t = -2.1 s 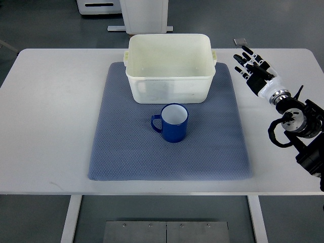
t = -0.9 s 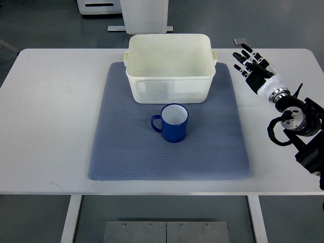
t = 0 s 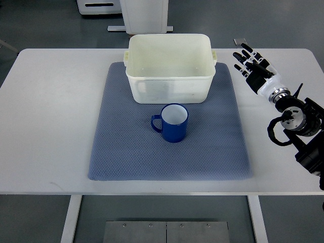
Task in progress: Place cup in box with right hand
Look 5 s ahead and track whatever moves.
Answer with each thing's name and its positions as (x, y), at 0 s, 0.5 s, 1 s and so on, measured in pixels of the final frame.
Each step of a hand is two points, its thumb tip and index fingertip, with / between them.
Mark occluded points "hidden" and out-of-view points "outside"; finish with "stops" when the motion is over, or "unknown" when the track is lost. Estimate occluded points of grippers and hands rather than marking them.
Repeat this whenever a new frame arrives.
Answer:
black and white robot hand: (246, 64)/(241, 44) (244, 66)/(239, 46) (240, 63)/(234, 41) (227, 64)/(220, 38) (205, 74)/(196, 40) (183, 84)/(172, 43) (176, 99)/(165, 59) (173, 116)/(161, 77) (174, 121)/(166, 85) (173, 127)/(168, 92) (172, 130)/(168, 96)

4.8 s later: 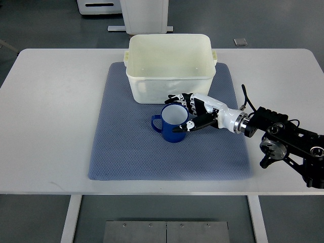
blue mug: (173, 123) (173, 123) (173, 123) (173, 123) (170, 127) (175, 115) (186, 81) (187, 55) (186, 44) (186, 48) (181, 59)
black and white robot hand: (173, 131)/(168, 96) (172, 129)/(168, 95) (171, 128)/(167, 95) (170, 133)/(168, 101) (164, 132)/(168, 105) (170, 121)/(174, 93) (181, 86)/(185, 56) (179, 58)/(187, 31) (176, 44)/(188, 21) (174, 48)/(188, 26) (170, 53)/(180, 30)

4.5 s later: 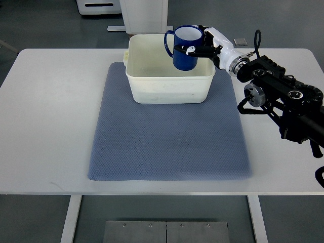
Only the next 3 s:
blue mug: (186, 48) (181, 59) (176, 69) (174, 75) stops
black and white robot hand: (174, 48)/(188, 26) (170, 53)/(180, 30) (166, 59)/(173, 33) (175, 52)/(180, 26) (207, 35)/(211, 9) (248, 50)/(235, 24) (247, 70)/(236, 46)

